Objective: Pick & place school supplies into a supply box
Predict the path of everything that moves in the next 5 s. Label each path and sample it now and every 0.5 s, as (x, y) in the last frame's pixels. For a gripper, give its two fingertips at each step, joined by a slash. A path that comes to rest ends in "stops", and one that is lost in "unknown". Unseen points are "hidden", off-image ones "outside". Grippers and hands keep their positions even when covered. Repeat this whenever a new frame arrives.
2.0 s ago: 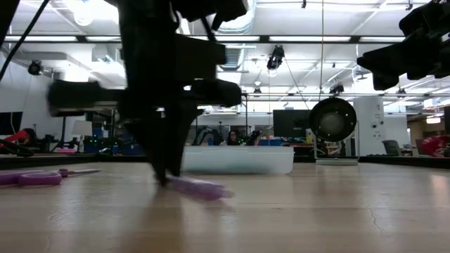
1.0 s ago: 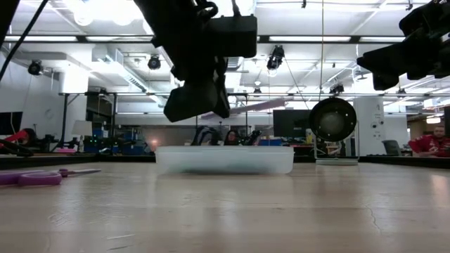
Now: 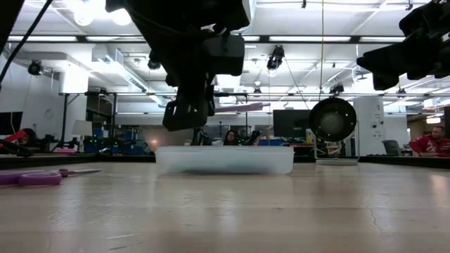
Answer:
robot's left gripper: (212, 111)/(212, 112) (212, 108)/(212, 114) (212, 108)/(212, 114) (203, 117)/(202, 121) (147, 127)/(148, 128) (97, 134)/(98, 136) (67, 141)/(69, 143) (43, 170)/(45, 172) (40, 175)/(42, 177) (41, 179)/(42, 181) (42, 192)/(44, 194)

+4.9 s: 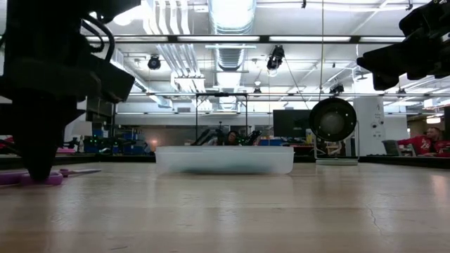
purple-handled scissors: (42, 176) (41, 176) (39, 176) (47, 168) (60, 151) (68, 135) (118, 127) (164, 120) (196, 118) (217, 118) (224, 123)
robot's left gripper: (42, 187)/(43, 189) (42, 199)/(44, 202) (43, 201)/(43, 202) (58, 191)/(58, 191) (63, 172)/(63, 172) (54, 152)/(54, 152) (88, 143)/(88, 143) (127, 133)/(127, 133) (163, 131)/(163, 131) (180, 132)/(180, 132) (178, 136)/(178, 136)

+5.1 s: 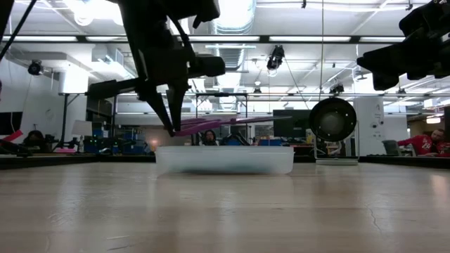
purple-handled scissors: (225, 124) (224, 134) (222, 138) (222, 142) (222, 144) (222, 144) (224, 148) (225, 157) (232, 156) (236, 156) (236, 157)
translucent plastic supply box: (225, 160) (225, 160) (225, 160) (223, 160) (223, 160) (223, 160) (223, 160) (225, 160) (232, 160) (236, 160) (237, 160)
robot's left gripper: (178, 137)/(178, 137) (180, 146)/(180, 146) (179, 148)/(179, 148) (174, 158)/(174, 158) (180, 156)/(179, 157) (180, 156)/(180, 157) (181, 156)/(180, 156) (183, 156)/(180, 157) (187, 153)/(184, 154) (195, 147)/(192, 148) (196, 147)/(193, 148)

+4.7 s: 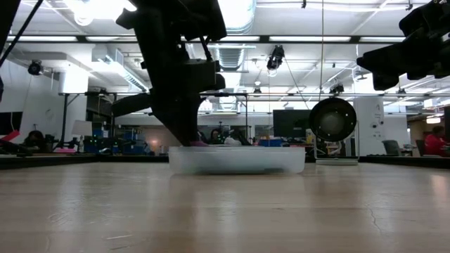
robot's left gripper: (195, 147)/(192, 148) (195, 147)/(193, 148) (196, 147)/(193, 148) (198, 146)/(190, 151) (195, 150)/(189, 154) (210, 145)/(205, 149) (202, 114)/(200, 115) (166, 100)/(164, 98) (165, 95)/(162, 93) (147, 94)/(144, 91) (134, 88)/(130, 84)

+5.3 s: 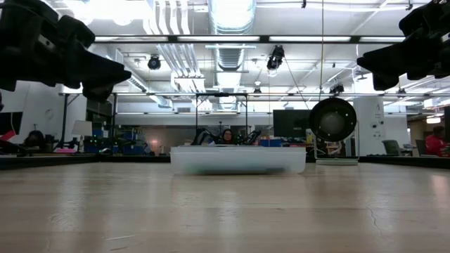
robot's left gripper: (128, 78)/(123, 73) (120, 59)/(114, 53) (105, 48)/(97, 42) (102, 53)/(95, 47) (102, 69)/(95, 65) (104, 74)/(96, 70) (106, 88)/(99, 84) (107, 104)/(99, 101) (106, 119)/(99, 116) (105, 125)/(98, 123) (105, 125)/(98, 123)

